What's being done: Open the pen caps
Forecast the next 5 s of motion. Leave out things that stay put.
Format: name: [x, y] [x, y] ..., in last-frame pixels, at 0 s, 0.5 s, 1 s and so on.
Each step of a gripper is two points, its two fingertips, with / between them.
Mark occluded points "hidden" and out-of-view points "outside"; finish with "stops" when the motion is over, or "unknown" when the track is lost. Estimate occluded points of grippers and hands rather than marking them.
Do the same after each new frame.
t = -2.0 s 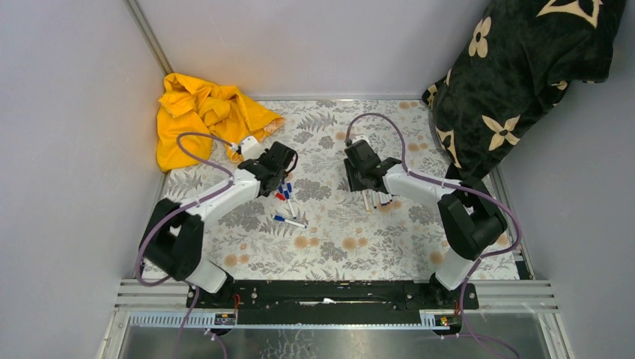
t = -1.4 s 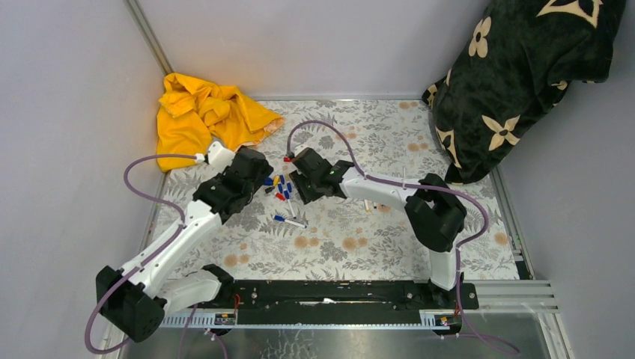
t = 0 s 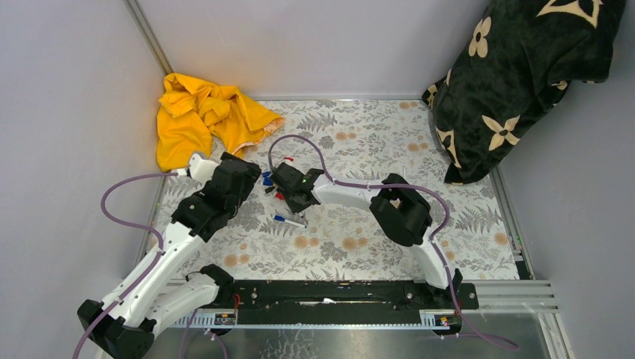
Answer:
white marker pen: [294, 207] [308, 198] [314, 192] [315, 196] [319, 194] [322, 193] [326, 191] [329, 189] [332, 189] [338, 196] [349, 211]
blue pen cap: hidden [308, 178] [308, 180] [308, 183] [312, 181] [316, 182] [319, 180] [320, 180] [318, 182] [314, 181] [297, 161]
robot's left gripper: [245, 185]/[257, 166] [265, 190]/[278, 173] [294, 185]/[306, 171] [306, 179]/[314, 171] [313, 177]/[318, 171] [317, 176]/[318, 175] [320, 175]/[321, 174] [318, 175]/[319, 173] [314, 177]/[315, 176] [307, 175]/[308, 174] [291, 160]/[291, 158]
robot's right gripper: [297, 208]/[297, 208] [315, 192]/[315, 192] [315, 195]/[315, 195] [315, 196]/[315, 196] [320, 191]/[320, 191] [323, 192]/[323, 192] [322, 190]/[324, 190] [321, 187]/[322, 187] [323, 191]/[323, 191] [327, 198]/[328, 198] [342, 211]/[343, 211]

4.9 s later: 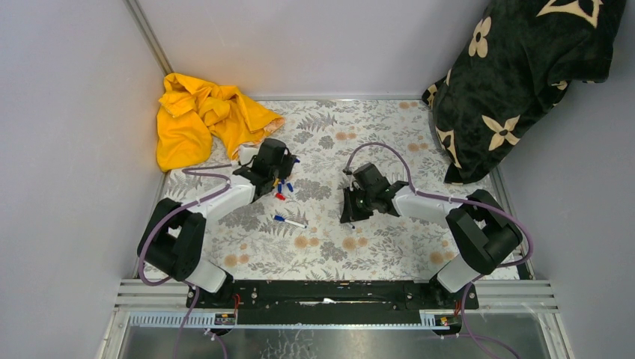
white marker pen: [350, 217] [350, 198] [360, 195] [359, 197] [358, 197] hidden hidden hidden hidden hidden hidden
blue pen cap: [297, 161] hidden hidden [283, 188] [282, 187] hidden hidden hidden hidden [282, 187] [282, 187]
white marker pen: [293, 222] [293, 222] [293, 222] [293, 222] [293, 222] [293, 222] [293, 222] hidden hidden [313, 201] [314, 195]
blue pen cap: [280, 218] [280, 218] [280, 218] [280, 218] [280, 218] [280, 218] [280, 218] hidden hidden [303, 191] [305, 185]
robot's left gripper: [292, 158]/[293, 157] [277, 176]/[278, 175] [272, 189]/[277, 185] [272, 187]/[279, 182] [263, 172]/[278, 157] [252, 172]/[269, 153] [250, 172]/[266, 153] [248, 172]/[265, 152] [245, 174]/[261, 153] [268, 185]/[281, 165] [294, 184]/[306, 167]
robot's right gripper: [343, 220]/[343, 220] [349, 198]/[350, 198] [360, 194]/[360, 194] [359, 194]/[364, 193] [337, 193]/[346, 189] [299, 220]/[307, 211] [292, 225]/[300, 216] [296, 223]/[298, 221] [305, 225]/[305, 225] [315, 205]/[316, 205] [317, 196]/[318, 195]

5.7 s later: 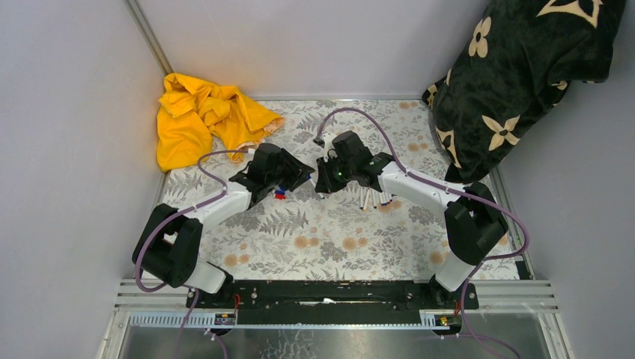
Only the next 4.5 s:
white marker pen: [316, 187] [317, 186] [319, 186] [322, 185] [322, 184] [337, 215] [343, 193] [349, 193] stops
blue pen cap: [309, 177] [309, 176] [310, 175] [314, 173] [314, 172] [298, 151] hidden hidden [282, 192] [281, 192]
robot's left gripper: [308, 177]/[314, 169] [311, 172]/[313, 170] [312, 172]/[313, 170] [317, 170]/[318, 168] [312, 168]/[313, 166] [298, 146]/[299, 144] [280, 182]/[282, 181] [270, 192]/[280, 188] [264, 193]/[284, 184] [251, 172]/[276, 158]
robot's right gripper: [317, 189]/[318, 188] [318, 188]/[319, 188] [318, 188]/[319, 188] [313, 183]/[316, 182] [314, 181]/[314, 181] [330, 213]/[330, 213] [340, 188]/[340, 188] [353, 188]/[354, 187] [351, 188]/[361, 186] [347, 170]/[374, 165]

